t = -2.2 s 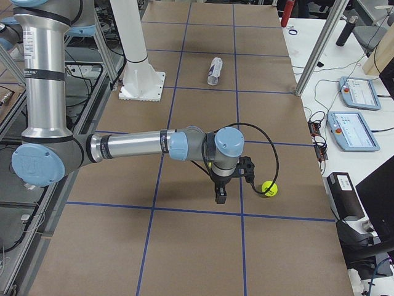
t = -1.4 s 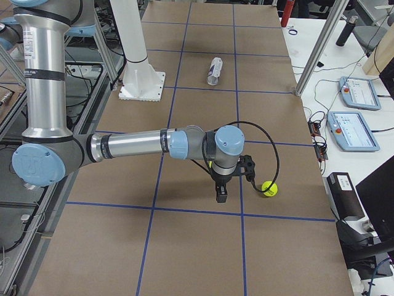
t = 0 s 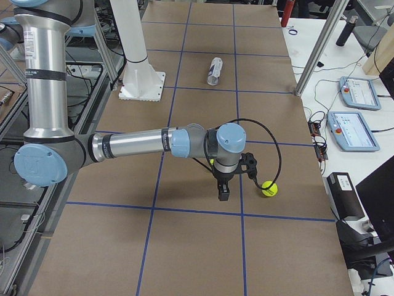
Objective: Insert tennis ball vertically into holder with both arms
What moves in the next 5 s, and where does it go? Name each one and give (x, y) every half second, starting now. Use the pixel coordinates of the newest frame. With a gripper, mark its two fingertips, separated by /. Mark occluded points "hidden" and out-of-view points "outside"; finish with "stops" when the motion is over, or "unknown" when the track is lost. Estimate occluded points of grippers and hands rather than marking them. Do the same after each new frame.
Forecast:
robot's left gripper: outside/(243, 2) (244, 19)/(235, 21) (237, 38)/(223, 40) (231, 53)/(217, 55) (225, 61)/(212, 62) (222, 68)/(208, 69) (223, 72)/(209, 73) (223, 74)/(209, 74) (222, 75)/(208, 76) (219, 77)/(206, 78) (218, 80)/(205, 80)

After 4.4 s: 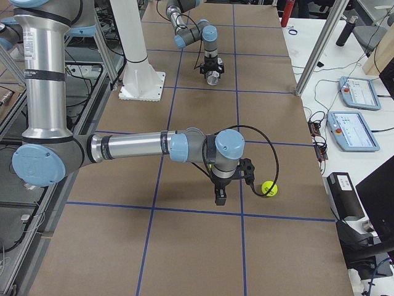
clear tennis ball can: (215, 71) (215, 71) (215, 71) (216, 73) (217, 74) (221, 71) (226, 67) (229, 66) (231, 66) stops
robot's left gripper: (219, 77)/(206, 77) (218, 80)/(205, 80) (219, 80)/(207, 80) (221, 78)/(210, 80) (225, 75)/(213, 79) (233, 65)/(222, 69) (236, 52)/(226, 55) (240, 46)/(232, 49) (241, 50)/(234, 53) (240, 51)/(232, 54) (238, 53)/(230, 56)
robot's right gripper: (216, 180)/(218, 201) (216, 180)/(218, 201) (215, 180)/(218, 202) (216, 180)/(218, 201) (216, 178)/(219, 200) (218, 176)/(221, 197) (219, 173)/(223, 194) stops

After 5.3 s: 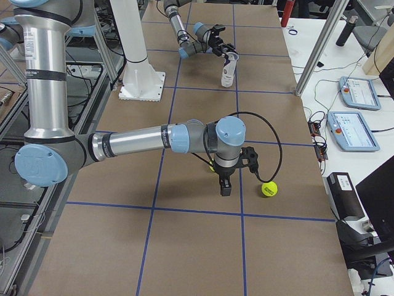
robot's left gripper: (237, 54)/(229, 57) (237, 54)/(229, 57) (237, 54)/(229, 57) (237, 53)/(228, 57) (237, 51)/(227, 54) (238, 39)/(227, 42) (232, 29)/(222, 32) (228, 36)/(218, 38) (229, 39)/(219, 42) stops
robot's right gripper: (220, 172)/(223, 193) (220, 172)/(223, 193) (220, 172)/(223, 193) (220, 172)/(223, 193) (220, 172)/(224, 193) (220, 170)/(224, 191) (223, 164)/(228, 185) (223, 159)/(227, 180) (223, 150)/(225, 168) (218, 155)/(222, 171) (216, 154)/(220, 170)

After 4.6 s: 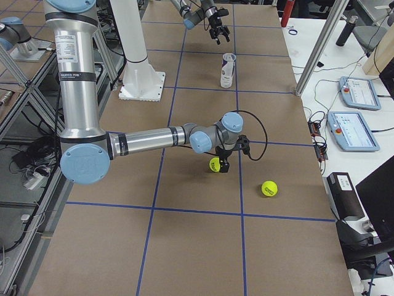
yellow tennis ball: (216, 165) (216, 165) (216, 165) (216, 165) (218, 159) (221, 152) (225, 144) (231, 132) (237, 119) stops
robot's left gripper: (229, 41)/(220, 44) (229, 41)/(220, 44) (229, 41)/(220, 44) (229, 42)/(220, 45) (229, 42)/(220, 45) (231, 44)/(222, 47) (227, 52)/(218, 54) (226, 60)/(215, 64) (225, 65)/(214, 69) (226, 71)/(215, 76) (226, 71)/(216, 76)
robot's right gripper: (218, 155)/(221, 171) (215, 154)/(219, 169) (215, 157)/(220, 172) (215, 159)/(219, 174) (215, 159)/(219, 172) (218, 152)/(222, 162) (225, 137)/(229, 148) (232, 125)/(236, 137) (237, 115)/(239, 126) (238, 111)/(241, 123) (238, 111)/(241, 123)

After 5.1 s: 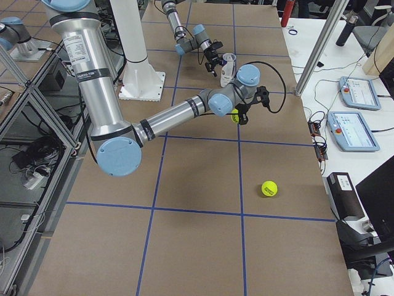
yellow tennis ball: (238, 116) (238, 116) (238, 116) (238, 116) (239, 112) (240, 108) (240, 91) (239, 74) (236, 65) (234, 55) (232, 48)
robot's left gripper: (227, 71)/(217, 76) (229, 70)/(219, 75) (231, 70)/(221, 75) (233, 70)/(224, 77) stops
robot's right gripper: (238, 111)/(241, 123) (238, 112)/(241, 123) (238, 112)/(241, 123) (238, 111)/(241, 123) (238, 110)/(241, 121) (240, 102)/(243, 114) (241, 86)/(243, 98) (240, 66)/(241, 77) (239, 51)/(239, 61) (236, 43)/(235, 53) (231, 44)/(231, 54)

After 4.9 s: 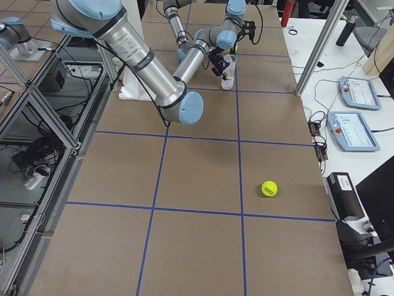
yellow tennis ball: (231, 48) (232, 49) (232, 51) (232, 53) (231, 56) (231, 56) (231, 57) (231, 57) (231, 58) (231, 59) (230, 66)
robot's right gripper: (232, 44)/(232, 54) (233, 46)/(232, 56) (234, 46)/(234, 55) (234, 43)/(234, 56) (234, 41)/(234, 55) (234, 41)/(234, 55) (234, 41)/(234, 55) (235, 44)/(235, 52) (236, 49)/(236, 49) (234, 53)/(234, 53) (232, 55)/(232, 55)

